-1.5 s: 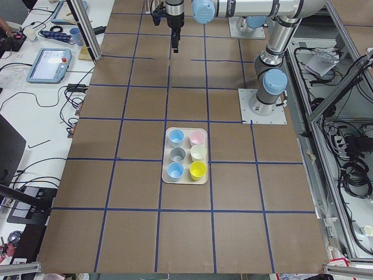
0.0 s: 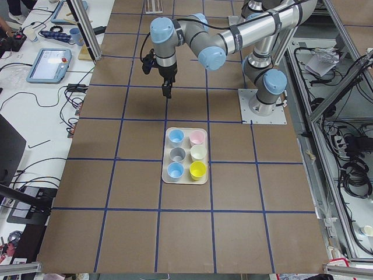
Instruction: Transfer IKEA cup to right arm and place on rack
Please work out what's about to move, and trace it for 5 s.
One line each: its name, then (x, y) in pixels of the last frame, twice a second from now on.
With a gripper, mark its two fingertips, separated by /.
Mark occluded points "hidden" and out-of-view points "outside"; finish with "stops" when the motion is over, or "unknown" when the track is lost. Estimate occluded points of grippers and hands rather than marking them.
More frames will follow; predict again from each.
light blue plastic cup: (176, 138) (176, 138) (176, 138) (176, 138) (176, 138) (176, 138) (170, 125) (164, 112) (159, 82) (159, 54) (164, 33)
robot's left gripper: (169, 99)/(173, 84) (170, 125)/(176, 111) (167, 139)/(174, 126) (167, 144)/(173, 131) (170, 147)/(176, 135) (174, 146)/(177, 139) (175, 141)/(175, 140) (162, 122)/(162, 122) (155, 86)/(156, 85) (158, 55)/(158, 54) (162, 22)/(162, 21)

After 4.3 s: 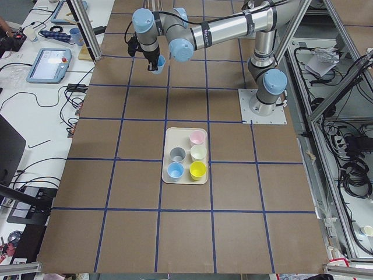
light blue plastic cup: (157, 64) (162, 42) (166, 21) (172, 3) (178, 1) hidden hidden hidden hidden hidden hidden
robot's left gripper: (156, 69)/(156, 68) (161, 36)/(161, 36) (164, 14)/(164, 13) (174, 8)/(174, 8) (180, 3)/(180, 3) outside outside outside stops

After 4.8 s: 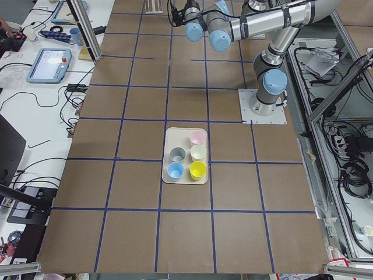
robot's left gripper: outside outside outside outside outside (195, 5)/outside (195, 14)/outside (189, 39)/(183, 22) (182, 56)/(178, 41) (177, 58)/(175, 46) (178, 55)/(178, 44)

